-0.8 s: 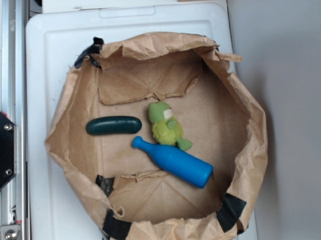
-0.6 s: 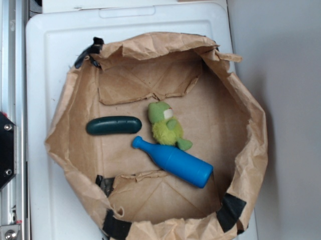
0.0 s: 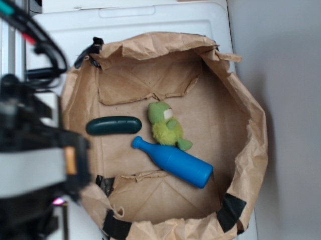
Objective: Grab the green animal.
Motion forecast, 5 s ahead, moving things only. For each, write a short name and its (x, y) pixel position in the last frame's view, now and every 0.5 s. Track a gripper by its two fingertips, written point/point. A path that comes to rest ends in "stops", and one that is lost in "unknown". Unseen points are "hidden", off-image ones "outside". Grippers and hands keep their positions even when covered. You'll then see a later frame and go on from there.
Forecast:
black robot gripper: (61, 215)/(54, 107) (93, 207)/(126, 113) (88, 178)/(122, 103) (83, 165)/(113, 97) (83, 165)/(113, 98) (101, 165)/(132, 97) (131, 165)/(163, 96) (143, 161)/(172, 95) (138, 153)/(163, 92) (145, 144)/(167, 91) (160, 143)/(179, 100)

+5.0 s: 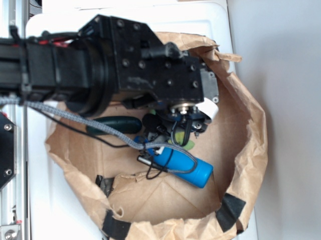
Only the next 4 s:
green plush animal: (169, 127) (172, 125) (175, 124) (177, 121) (177, 115) (179, 112) (176, 114) (159, 110) (142, 106)
black robot gripper: (160, 143)/(179, 100) (164, 137)/(178, 107) (168, 131)/(177, 114) (170, 127)/(179, 112) (166, 122)/(174, 106) (163, 119)/(171, 102) (158, 120)/(167, 104) (140, 117)/(149, 99) (121, 114)/(131, 94)

